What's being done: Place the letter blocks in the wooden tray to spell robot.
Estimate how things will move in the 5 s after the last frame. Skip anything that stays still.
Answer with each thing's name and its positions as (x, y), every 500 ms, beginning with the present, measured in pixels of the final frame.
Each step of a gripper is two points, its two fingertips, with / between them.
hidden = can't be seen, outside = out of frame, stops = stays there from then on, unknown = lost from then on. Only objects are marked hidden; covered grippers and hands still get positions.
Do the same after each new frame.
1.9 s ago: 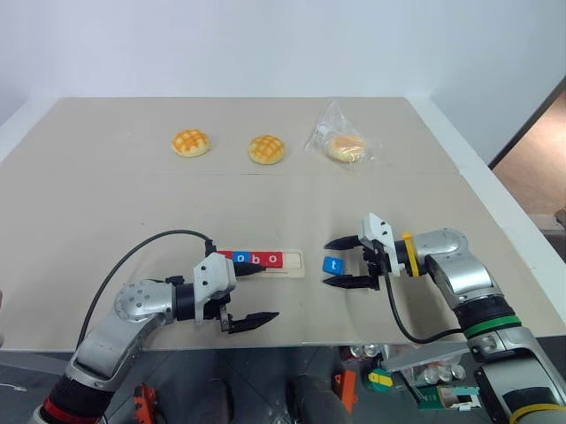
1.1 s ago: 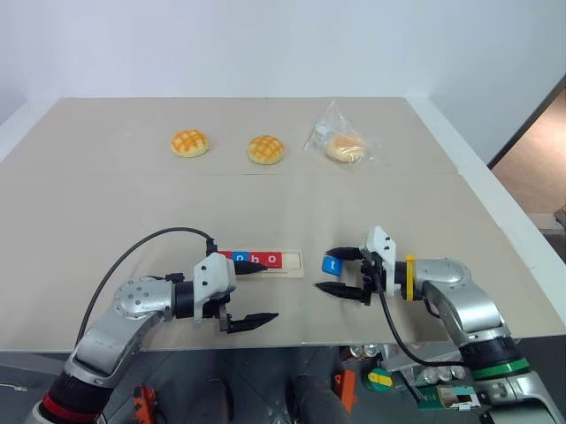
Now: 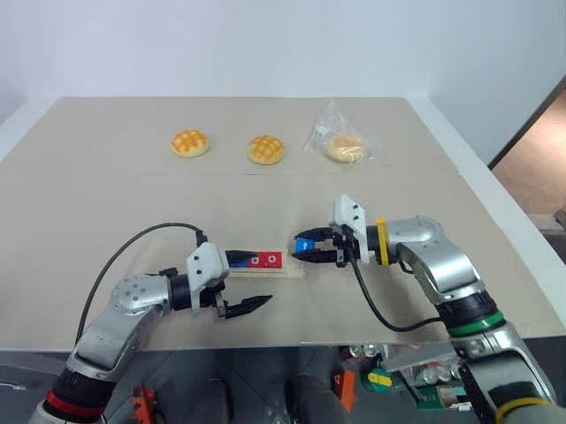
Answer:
blue letter t block: (305, 246) (298, 257) (293, 258) (292, 256) stops
left gripper: (258, 254)/(272, 296) (255, 252)/(272, 291) (254, 252)/(272, 290) (254, 253)/(272, 291) (254, 254)/(272, 293) (255, 255)/(272, 294) (253, 249)/(273, 285) stops
right gripper: (294, 237)/(292, 255) (287, 249)/(287, 266) (283, 249)/(282, 266) (281, 248)/(281, 265) stops

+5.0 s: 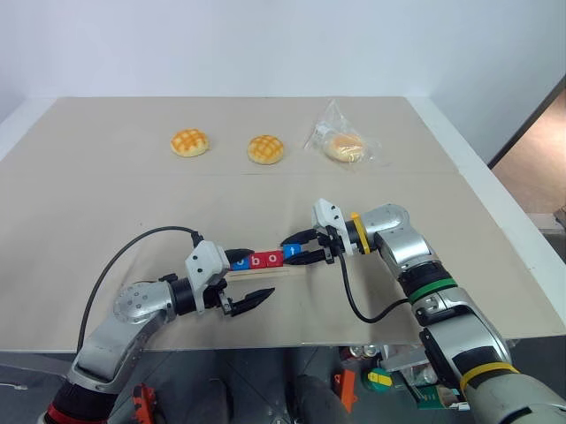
right gripper: (280, 244)/(282, 261) (282, 246)/(285, 264) (284, 248)/(284, 267) (287, 246)/(286, 264) (282, 243)/(279, 264) (286, 232)/(279, 263) (297, 232)/(290, 243) (281, 245)/(279, 248) (278, 250)/(277, 252) (282, 254)/(280, 257) (284, 257)/(283, 261)

